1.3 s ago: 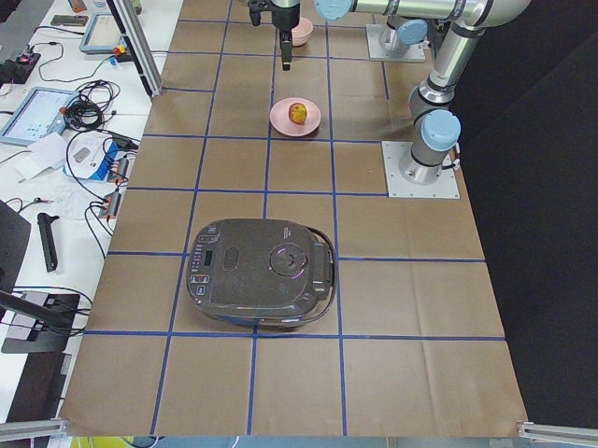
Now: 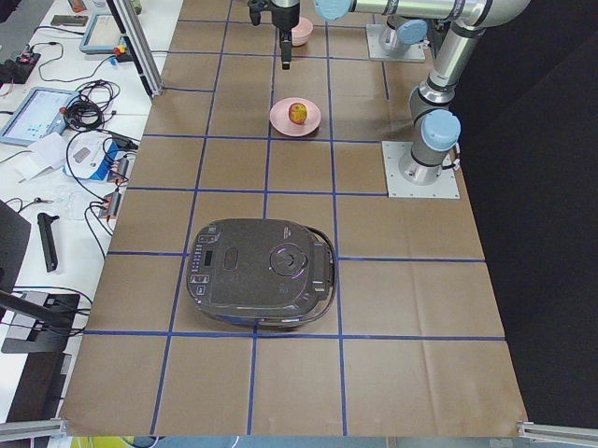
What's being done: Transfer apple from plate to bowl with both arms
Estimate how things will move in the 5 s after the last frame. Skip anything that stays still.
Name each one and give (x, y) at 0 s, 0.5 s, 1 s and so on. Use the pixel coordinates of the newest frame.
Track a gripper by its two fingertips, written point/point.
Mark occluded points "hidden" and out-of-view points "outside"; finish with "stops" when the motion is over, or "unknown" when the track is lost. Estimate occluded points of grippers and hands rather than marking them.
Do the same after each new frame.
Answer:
red-yellow apple: (297, 113) (297, 113) (297, 113) (297, 113) (297, 112) (293, 91) (289, 71) (287, 65) (286, 63) stops
pink bowl: (297, 32) (297, 32) (297, 31) (297, 31) (296, 30) (292, 37) (289, 44) (289, 52) (290, 60) stops
right gripper: (286, 69)/(286, 61) (290, 91)/(290, 82) (293, 107)/(293, 98) (294, 113)/(294, 104) (295, 117)/(295, 109) (290, 98)/(291, 90) (286, 78)/(287, 70) (285, 72)/(286, 65) (284, 70)/(285, 63) (285, 68)/(286, 61) (288, 66)/(287, 59)
left gripper: outside outside outside outside (293, 27)/(293, 23) (289, 33)/(289, 29) (286, 40)/(286, 36) (286, 47)/(286, 43) (287, 55)/(287, 51) outside outside

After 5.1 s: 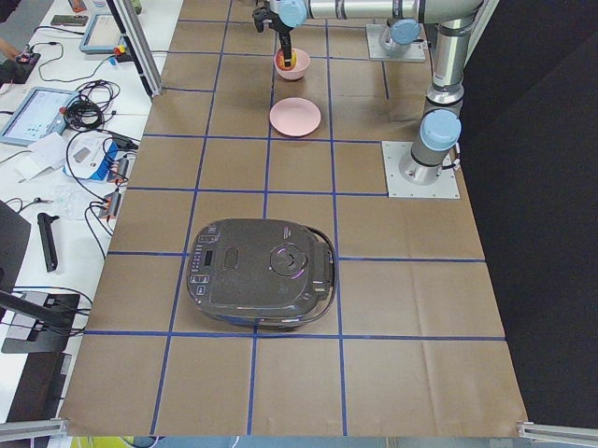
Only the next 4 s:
right gripper: (288, 66)/(287, 59) (292, 64)/(289, 57) (296, 62)/(291, 56) (297, 59)/(293, 53) (295, 57)/(293, 50) (290, 55)/(289, 48) stops

